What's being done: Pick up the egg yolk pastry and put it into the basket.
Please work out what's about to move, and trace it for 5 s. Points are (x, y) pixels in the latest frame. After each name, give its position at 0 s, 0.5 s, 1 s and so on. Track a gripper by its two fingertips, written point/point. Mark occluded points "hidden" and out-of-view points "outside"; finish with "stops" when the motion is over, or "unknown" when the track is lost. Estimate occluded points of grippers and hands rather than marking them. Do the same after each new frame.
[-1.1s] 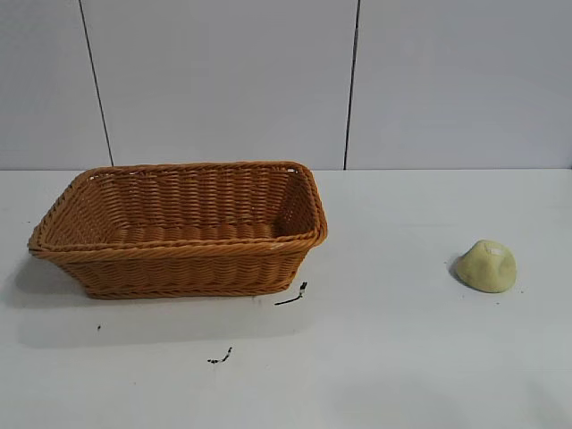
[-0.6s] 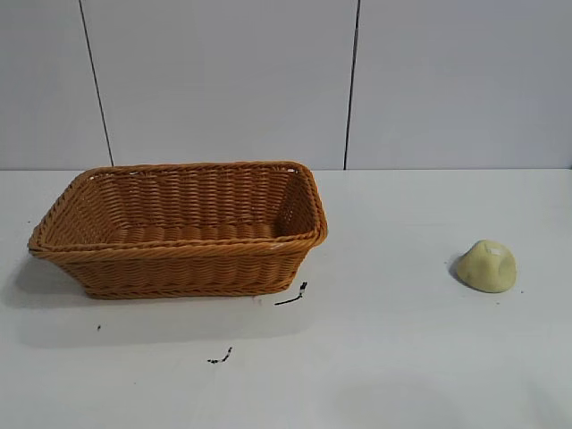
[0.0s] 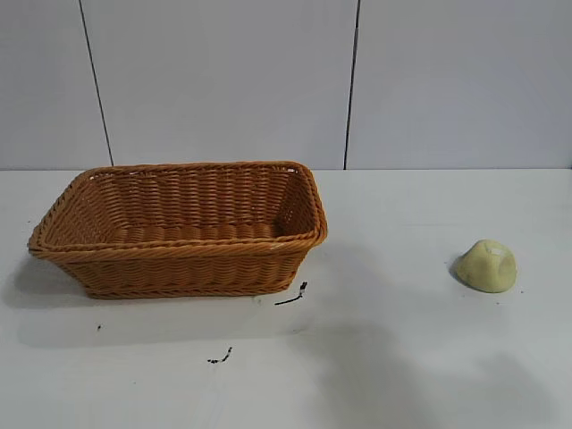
pale yellow egg yolk pastry: (486, 266) (486, 266) (486, 266) (486, 266) (489, 244) (464, 153) (337, 100) (198, 176) (198, 231) stops
robot's right gripper: outside (526, 175)/outside (463, 225)/(515, 223) (449, 260)/(498, 259) (468, 263)/(486, 263) (471, 144)/(489, 144) (302, 84)/(318, 83) (177, 185)/(194, 181) (165, 201)/(210, 190) (210, 122)/(257, 117) (366, 98)/(408, 98)

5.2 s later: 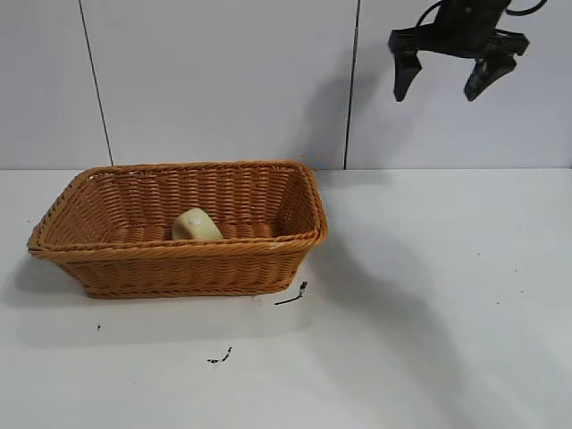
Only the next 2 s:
robot's right gripper: (401, 91)/(444, 92) (455, 60)/(503, 62) outside outside outside

